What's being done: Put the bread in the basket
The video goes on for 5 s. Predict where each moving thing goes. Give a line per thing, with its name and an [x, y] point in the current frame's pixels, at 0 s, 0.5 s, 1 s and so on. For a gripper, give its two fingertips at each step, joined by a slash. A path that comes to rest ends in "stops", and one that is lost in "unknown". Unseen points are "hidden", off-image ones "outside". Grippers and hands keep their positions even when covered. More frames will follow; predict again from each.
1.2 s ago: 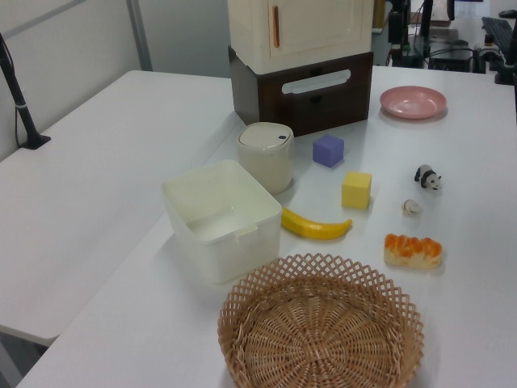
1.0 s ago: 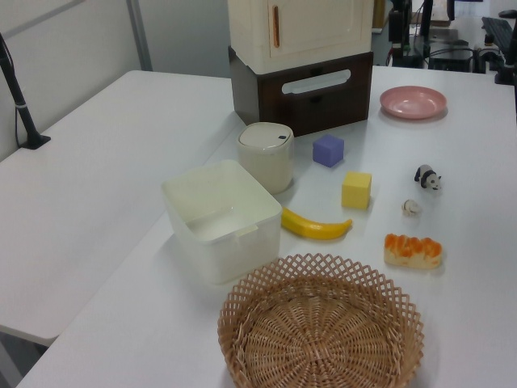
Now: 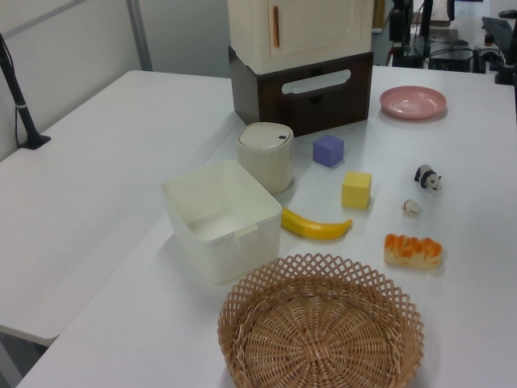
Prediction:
gripper: [407, 42]/[400, 57] [407, 42]/[400, 58] [406, 45]/[399, 61] [406, 50]/[399, 66] [405, 53]/[399, 69] [402, 61]/[398, 77] [398, 79]/[398, 99] [413, 104]/[419, 126] [412, 156]/[418, 182] [413, 205]/[417, 235] [410, 236]/[413, 267]

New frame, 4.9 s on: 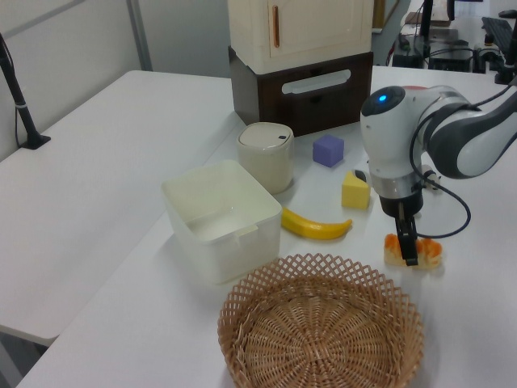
orange-topped bread loaf: [413, 251] [413, 252] [413, 251] [411, 209] [387, 169] [367, 193] [349, 263] [322, 315] stops
gripper: [409, 231]/[412, 262] [412, 241]/[414, 270] [413, 247]/[414, 263] [410, 201]/[411, 215] [387, 162]/[386, 175] [366, 187]/[366, 202] [353, 247]/[352, 267] [343, 264]/[337, 296] [338, 233]/[328, 268] [371, 106]/[364, 130] [385, 58]/[377, 74]

